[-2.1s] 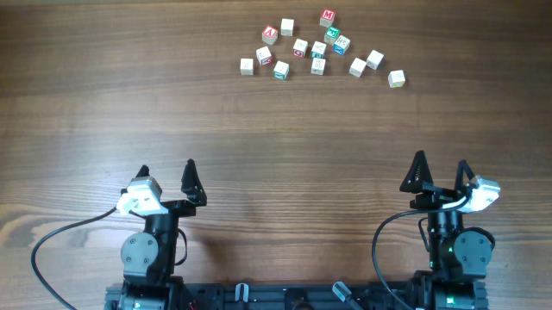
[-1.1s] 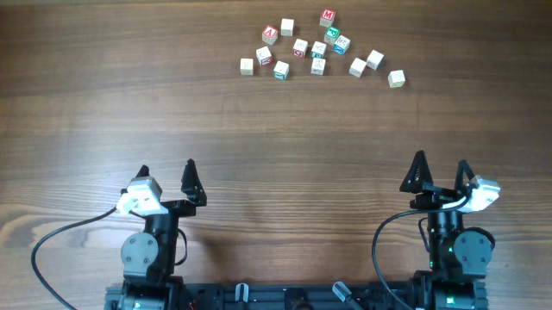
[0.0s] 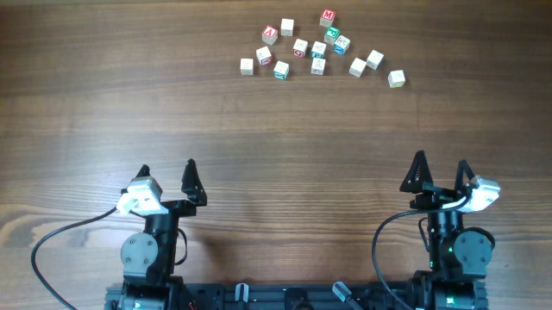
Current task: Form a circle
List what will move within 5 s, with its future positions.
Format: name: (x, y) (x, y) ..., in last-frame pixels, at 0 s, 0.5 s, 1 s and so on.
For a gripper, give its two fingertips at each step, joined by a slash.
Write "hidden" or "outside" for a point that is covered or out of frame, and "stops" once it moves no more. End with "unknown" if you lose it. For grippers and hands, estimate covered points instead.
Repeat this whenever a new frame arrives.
robot's left gripper: (148, 165)/(191, 160) (146, 148)/(194, 151) (168, 94)/(216, 97) (184, 28)/(228, 25) (204, 30)/(246, 25) (221, 62)/(256, 63) (231, 63)/(253, 65) (247, 69)/(255, 70) (272, 89)/(281, 89) (282, 123)/(291, 123) (278, 118)/(286, 114)

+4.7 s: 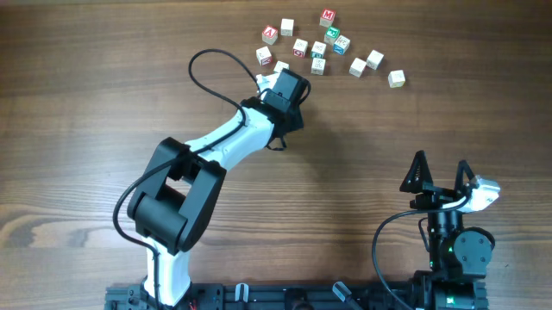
robot's left gripper: (282, 119)/(290, 116) (276, 119)/(285, 114) (275, 117)/(292, 106) (274, 118)/(297, 104) (273, 117)/(293, 104) (272, 115)/(286, 105) (275, 112)/(282, 107) (280, 120)/(288, 115) (277, 121)/(286, 114) stops

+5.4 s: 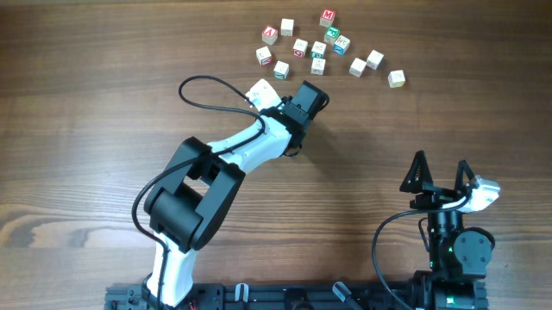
robot's left gripper: (274, 117)/(284, 108) (265, 122)/(293, 96) (244, 102)/(285, 81) (160, 159)/(210, 144) (128, 201)/(180, 176) (132, 205)/(185, 179) stops
robot's right gripper: (420, 152)/(460, 161) (420, 152)/(460, 161) (420, 152)/(460, 161) (420, 152)/(460, 161) (420, 152)/(460, 161) (420, 152)/(460, 161) (419, 150)/(417, 163) (402, 152)/(413, 154) (378, 82)/(407, 101) (350, 47)/(383, 64) (338, 49)/(367, 64)

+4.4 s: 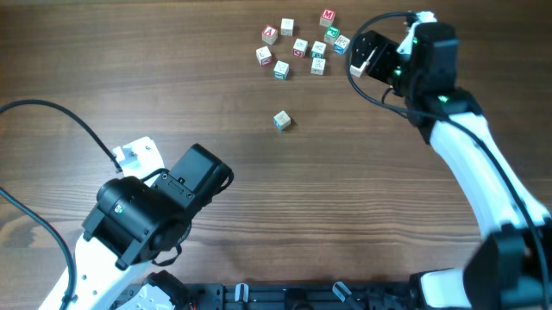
white letter block with red side: (357, 67) hidden hidden hidden hidden (388, 78) (373, 115) hidden hidden hidden hidden
robot's right gripper: (354, 40)/(388, 57) (338, 42)/(369, 57) (344, 53)/(369, 67) (348, 58)/(364, 69) (356, 65)/(364, 70) (391, 68)/(401, 76) (373, 102)/(382, 110) (311, 120)/(319, 126) (312, 109)/(319, 115) (311, 110)/(320, 116) (296, 93)/(328, 113)

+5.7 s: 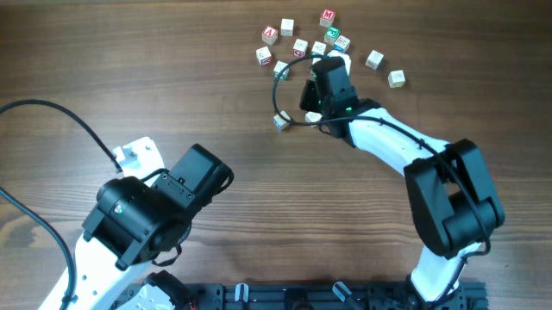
white letter block with red side: (313, 118) (313, 118) (313, 119) (313, 121) (311, 125) (311, 127) (307, 128) (304, 130) (303, 130) hidden hidden
robot's right gripper: (311, 88)/(313, 89) (314, 89)/(315, 89) (311, 97)/(312, 97) (312, 102)/(313, 102) (315, 111)/(315, 111) (317, 116)/(317, 116) (315, 116)/(316, 116) (307, 116)/(307, 116) (291, 105)/(291, 105) (271, 122)/(272, 122) (267, 128)/(267, 128)

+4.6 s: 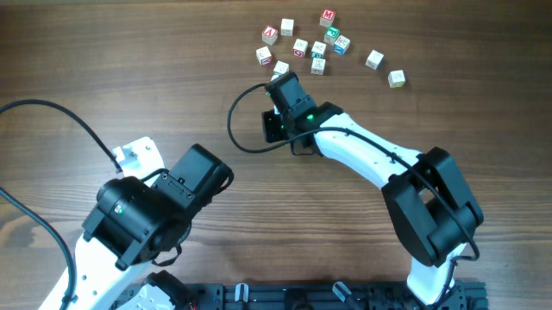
robot's right gripper: (270, 123)/(270, 123) (267, 129)/(267, 129) (272, 126)/(272, 126) (273, 124)/(273, 124) (274, 125)/(274, 125) (282, 132)/(282, 132) (291, 132)/(292, 133) (292, 135)/(293, 135) (292, 132)/(293, 132) (293, 127)/(293, 127) (290, 134)/(290, 134)

